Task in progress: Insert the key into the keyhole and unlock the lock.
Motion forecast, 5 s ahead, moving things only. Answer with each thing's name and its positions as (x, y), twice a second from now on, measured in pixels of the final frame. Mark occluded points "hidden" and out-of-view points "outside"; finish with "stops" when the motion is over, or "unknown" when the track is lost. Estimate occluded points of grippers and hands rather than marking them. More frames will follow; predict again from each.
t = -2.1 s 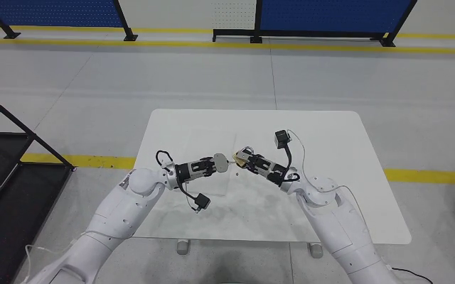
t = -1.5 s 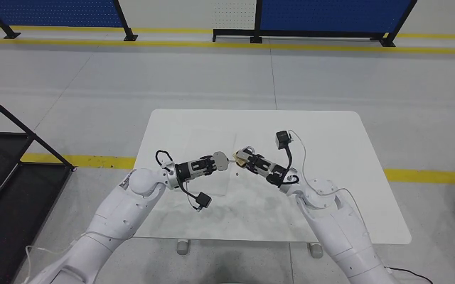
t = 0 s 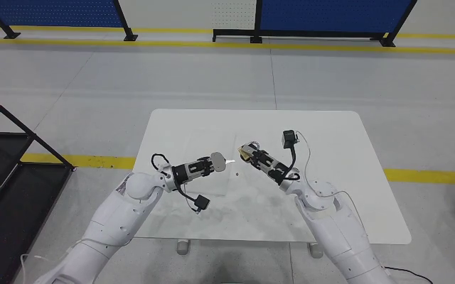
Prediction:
small silver key: (228, 162) (226, 154) (232, 158) (233, 158) (235, 158) (236, 157) stops
robot's left gripper: (221, 162) (219, 157) (224, 160) (226, 160) (227, 160) (228, 159) (230, 159) (232, 157) (233, 156) (234, 157) (224, 154)

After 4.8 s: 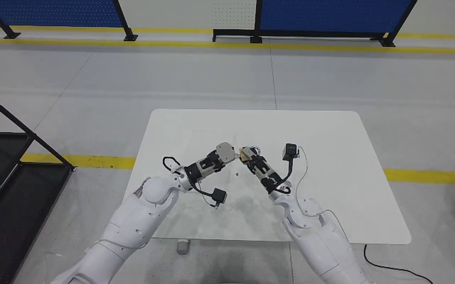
robot's left gripper: (230, 155) (215, 154) (214, 155) (211, 145) (218, 150) (219, 146) (218, 148) (222, 157) (228, 155) stops

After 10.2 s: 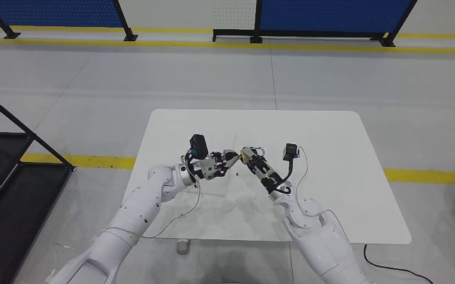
brass padlock: (250, 154) (250, 154) (250, 154) (250, 154) (250, 155) (250, 155) (251, 155) (251, 157) (250, 160) (250, 162) (246, 165)
small silver key: (240, 157) (240, 157) (240, 157) (240, 157) (239, 158) (239, 158) (241, 158) (242, 161) (242, 164) (242, 167) (239, 169)
robot's left gripper: (234, 159) (235, 160) (235, 160) (235, 160) (233, 159) (206, 155) (198, 155) stops
robot's right gripper: (247, 153) (247, 153) (247, 153) (247, 153) (247, 153) (247, 153) (247, 153) (249, 154) (246, 159) (247, 160) (248, 162)

